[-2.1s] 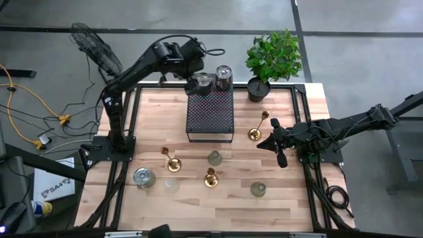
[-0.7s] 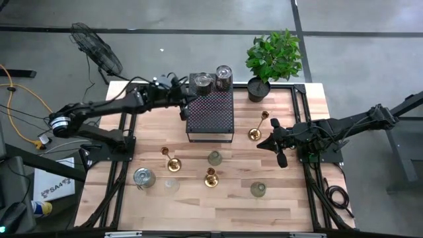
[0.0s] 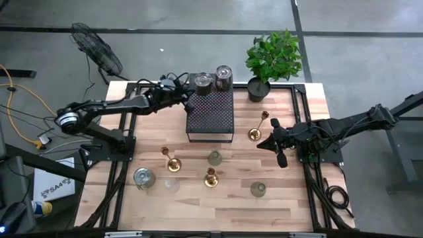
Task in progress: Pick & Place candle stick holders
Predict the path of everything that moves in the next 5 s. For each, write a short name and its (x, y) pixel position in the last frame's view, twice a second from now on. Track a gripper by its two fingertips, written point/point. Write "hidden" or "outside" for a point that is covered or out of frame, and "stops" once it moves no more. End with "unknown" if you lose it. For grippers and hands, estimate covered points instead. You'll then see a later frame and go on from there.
tin can with dark label: (203, 84) (205, 83) (205, 82) (205, 82) (206, 81) (207, 80) stops
robot's left gripper: (195, 90)/(195, 90) (198, 89)/(198, 89) (196, 84)/(196, 84) (197, 88)/(197, 88) (201, 89)/(201, 89) (204, 86)/(204, 86) (202, 83)/(202, 83) (202, 83)/(202, 83) (192, 79)/(192, 79) (166, 97)/(166, 97) (152, 128)/(152, 128)

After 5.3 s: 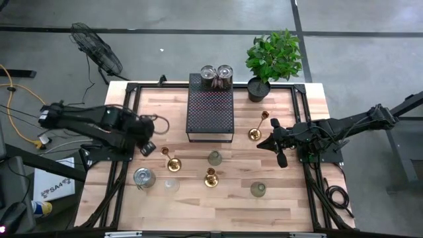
tin can with green label: (144, 178) (144, 178) (144, 178) (144, 178) (144, 178) (144, 179) (146, 179) (150, 177) (152, 176) (151, 173) (155, 161)
robot's left gripper: (148, 142)/(148, 142) (146, 158)/(147, 159) (140, 159)/(146, 165) (141, 162)/(143, 168) (142, 163)/(143, 169) (144, 165)/(144, 171) (144, 168)/(144, 168) (147, 166)/(147, 166) (147, 165)/(147, 165) (146, 162)/(146, 162) (145, 154)/(145, 154)

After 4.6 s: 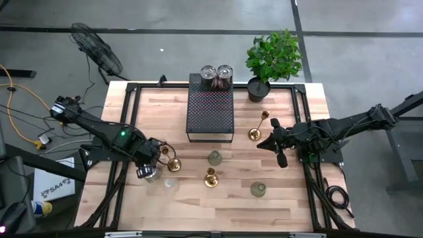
tin can with green label: (151, 173) (156, 159) (160, 145) (168, 131) (179, 116) (192, 106) (205, 103) (213, 99) (214, 95) (216, 91) (216, 89)
robot's left gripper: (146, 161)/(146, 161) (145, 151)/(145, 151) (151, 138)/(151, 138) (158, 119)/(158, 119) (172, 103)/(172, 103) (186, 96)/(186, 96) (202, 92)/(202, 92) (209, 86)/(209, 86) (213, 81)/(213, 81) (213, 77)/(213, 77) (211, 77)/(212, 78)

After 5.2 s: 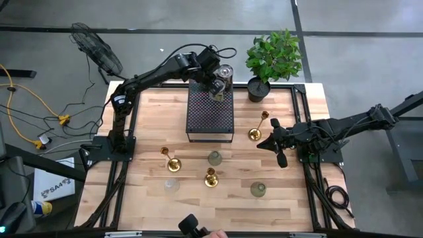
brass candlestick holder: (171, 161) (171, 161) (171, 161) (171, 161) (171, 161) (171, 161) (171, 161) (171, 161) (171, 161) (169, 152) (166, 138)
robot's left gripper: (211, 76)/(212, 78) (210, 74)/(213, 77) (210, 84)/(213, 89) (204, 108)/(204, 114) (175, 120)/(175, 126) (155, 138)/(154, 148) (168, 151)/(165, 161) (170, 149)/(168, 158) (170, 153)/(169, 158) (170, 155)/(170, 155) (167, 146)/(167, 146)

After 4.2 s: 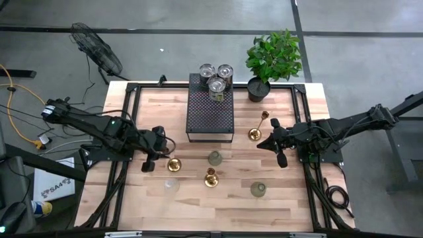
brass candlestick holder: (171, 161) (168, 147) (165, 133) (169, 117) (183, 98) (192, 90) (194, 91) stops
robot's left gripper: (170, 154)/(169, 157) (170, 155)/(170, 155) (166, 136)/(166, 136) (164, 102)/(164, 102) (182, 85)/(182, 85) (192, 79)/(192, 79) (194, 81)/(194, 81) stops

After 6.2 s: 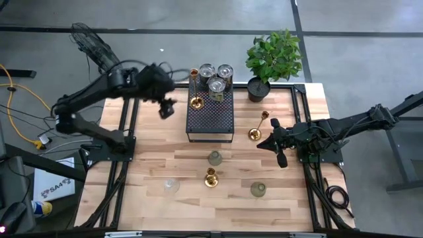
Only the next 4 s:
robot's left gripper: (172, 90)/(176, 100) (184, 128)/(183, 139) (196, 156)/(192, 166) (210, 168)/(206, 178) (215, 170)/(211, 181) (214, 172)/(212, 178) (216, 172)/(213, 178) (214, 173)/(213, 177) (216, 173)/(215, 174)

